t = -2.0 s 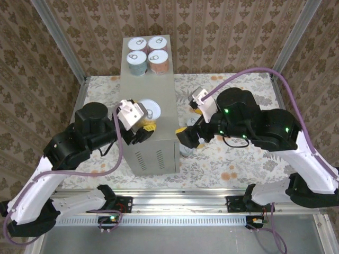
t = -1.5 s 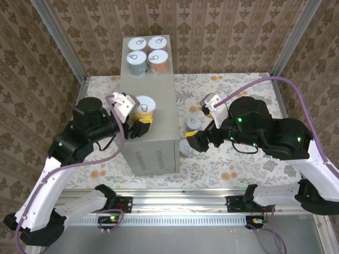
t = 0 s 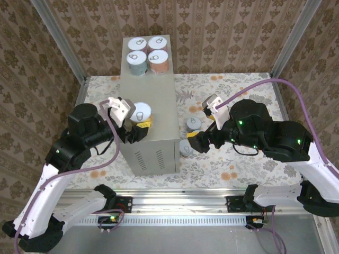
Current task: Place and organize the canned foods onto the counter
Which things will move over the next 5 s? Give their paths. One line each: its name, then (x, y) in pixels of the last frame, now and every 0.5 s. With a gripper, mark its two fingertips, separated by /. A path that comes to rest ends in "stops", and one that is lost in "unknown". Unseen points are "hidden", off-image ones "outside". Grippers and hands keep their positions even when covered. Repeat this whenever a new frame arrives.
yellow can: (141, 115) (136, 103) (131, 88) (135, 81) (136, 80) (136, 80) (136, 79) stops
robot's left gripper: (136, 107)/(149, 123) (133, 103)/(146, 116) (124, 84)/(138, 91) (128, 76)/(142, 84) (127, 73)/(144, 82) (125, 84)/(140, 92) (127, 82)/(140, 89) (128, 81)/(142, 88) (126, 77)/(144, 86) (126, 76)/(145, 84) (126, 75)/(144, 84)

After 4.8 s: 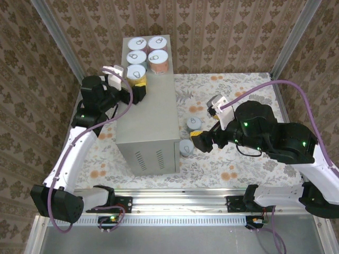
robot's left gripper: (126, 75)/(144, 84) (125, 75)/(144, 84) (109, 77)/(131, 84) (96, 89)/(120, 94) (96, 86)/(120, 89) (96, 80)/(118, 81) (100, 78)/(121, 79) (103, 77)/(124, 79) (104, 76)/(125, 78) (102, 77)/(123, 78) (99, 77)/(120, 78)
robot's right gripper: (192, 133)/(211, 115) (192, 133)/(211, 115) (188, 131)/(207, 113) (178, 124)/(198, 108) (177, 122)/(197, 108) (180, 124)/(200, 110) (182, 124)/(203, 110) (184, 126)/(204, 111) (186, 126)/(206, 111) (165, 109)/(187, 96) (156, 94)/(179, 85)

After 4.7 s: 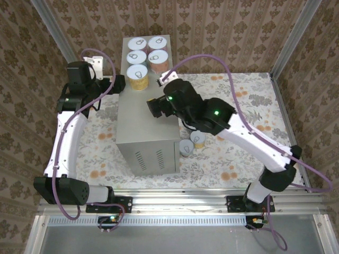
robot's left gripper: (100, 77)/(121, 78) (100, 78)/(121, 78) (101, 78)/(122, 79) (102, 78)/(123, 79) (103, 79)/(123, 79) (103, 79)/(123, 79) (103, 79)/(123, 79) (103, 79)/(123, 79) (96, 78)/(118, 78) (96, 92)/(120, 96) (113, 109)/(130, 121)
robot's right gripper: (154, 99)/(177, 88) (160, 88)/(184, 81) (156, 86)/(178, 79) (155, 86)/(177, 79) (153, 85)/(175, 79) (151, 84)/(174, 78) (151, 84)/(174, 78) (151, 84)/(174, 78) (162, 93)/(185, 86) (201, 114)/(224, 108) (205, 146)/(226, 143)

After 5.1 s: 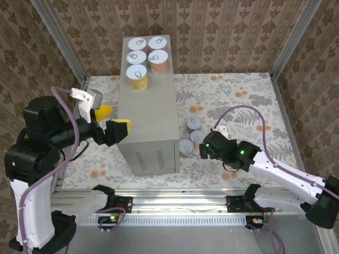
yellow can: (198, 139) (198, 139) (198, 137) hidden hidden (207, 113) (203, 113) (190, 114) (172, 116) (165, 113) (165, 113)
pale can with silver lid: (186, 148) (186, 148) (185, 143) (185, 141) stops
robot's left gripper: (114, 110)/(131, 121) (123, 109)/(138, 122) (123, 107)/(139, 119) (123, 106)/(139, 117) (124, 104)/(140, 116) (127, 104)/(143, 116) (124, 105)/(141, 119) (124, 108)/(141, 122) (123, 113)/(139, 128) (123, 116)/(139, 131) (122, 115)/(139, 132)
robot's right gripper: (205, 147)/(226, 144) (200, 148)/(220, 147) (197, 142)/(216, 141) (197, 137)/(213, 135) (197, 133)/(208, 131) (202, 125)/(213, 122) (205, 115)/(216, 110) (194, 120)/(203, 113) (177, 123)/(185, 113) (166, 119)/(176, 107) (163, 123)/(178, 108)

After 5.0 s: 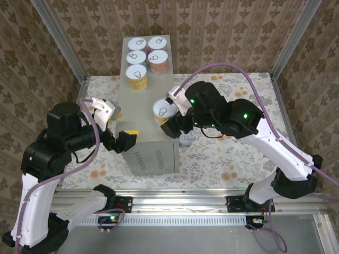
yellow can: (165, 113) (162, 109) (161, 105) (160, 99) (158, 91) (156, 83) (158, 80) (157, 78) (159, 77) stops
robot's left gripper: (122, 115)/(138, 132) (123, 114)/(139, 131) (125, 114)/(141, 130) (127, 113)/(143, 129) (128, 112)/(144, 128) stops
robot's right gripper: (164, 124)/(178, 108) (165, 124)/(176, 112) (160, 113)/(175, 100) (156, 112)/(168, 101) (157, 97)/(169, 88) (153, 90)/(166, 82) (155, 88)/(168, 80) (155, 86)/(168, 78) (155, 87)/(173, 78) (165, 94)/(185, 84) (169, 92)/(190, 84)

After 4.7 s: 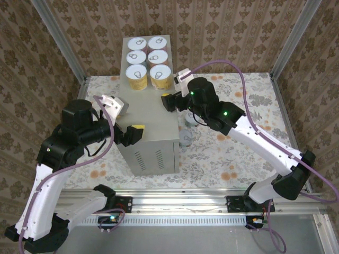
robot's left gripper: (127, 111)/(144, 126) (126, 111)/(143, 126) (125, 110)/(142, 126) (125, 111)/(142, 126) (125, 111)/(142, 127) (125, 112)/(142, 127) (125, 112)/(142, 128) (124, 112)/(141, 128) (124, 112)/(142, 127) (125, 110)/(142, 125) (126, 103)/(144, 118)
robot's right gripper: (166, 95)/(186, 85) (171, 92)/(193, 84) (173, 91)/(194, 83) (184, 87)/(205, 81) (178, 78)/(199, 72) (176, 78)/(197, 71) (175, 78)/(195, 71) (174, 78)/(195, 71) (175, 78)/(195, 71) (179, 80)/(200, 73) (192, 96)/(213, 91)

